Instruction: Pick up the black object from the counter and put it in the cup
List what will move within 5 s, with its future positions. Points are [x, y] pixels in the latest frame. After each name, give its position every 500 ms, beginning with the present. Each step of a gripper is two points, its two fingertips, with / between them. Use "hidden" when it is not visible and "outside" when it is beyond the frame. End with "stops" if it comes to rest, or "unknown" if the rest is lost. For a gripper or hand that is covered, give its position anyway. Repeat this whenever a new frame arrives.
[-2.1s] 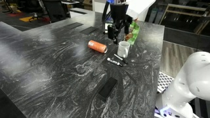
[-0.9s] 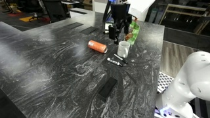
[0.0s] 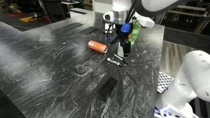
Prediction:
black rectangular eraser: [108, 88] [108, 88] [108, 88] [108, 88] [105, 90] [104, 91] [104, 91] hidden hidden hidden hidden
gripper: [122, 46]/[125, 55] [117, 50]/[125, 60] [116, 52]/[124, 61] [111, 72]/[123, 80] [103, 76]/[116, 82] [99, 83]/[112, 89] [99, 82]/[112, 90] [96, 84]/[106, 94] [94, 85]/[103, 96] [94, 85]/[99, 92] [92, 79]/[96, 86]

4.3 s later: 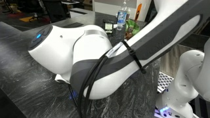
black rectangular eraser: hidden hidden hidden [86, 51] [95, 39] [106, 36] [113, 36] [117, 35] [119, 32] stops
gripper: [94, 85]/[100, 93] [94, 84]/[99, 90] [84, 69]/[89, 76] [80, 46]/[83, 53] [89, 30]/[91, 37] [103, 29]/[103, 35] [111, 29]/[111, 34] [116, 29]/[115, 33] [118, 26]/[116, 30] stops

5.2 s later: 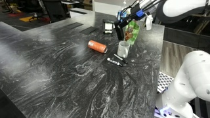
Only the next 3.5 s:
black rectangular eraser: [119, 33] [122, 36] [123, 38] [123, 40] [124, 41] [124, 43] [125, 46] [126, 47]
gripper: [118, 26]/[116, 29] [122, 28]/[119, 30] [123, 33]/[119, 35] [123, 34]/[119, 36] [123, 36]/[119, 38] [123, 36]/[119, 38] [125, 35]/[118, 39] [130, 36]/[123, 40]

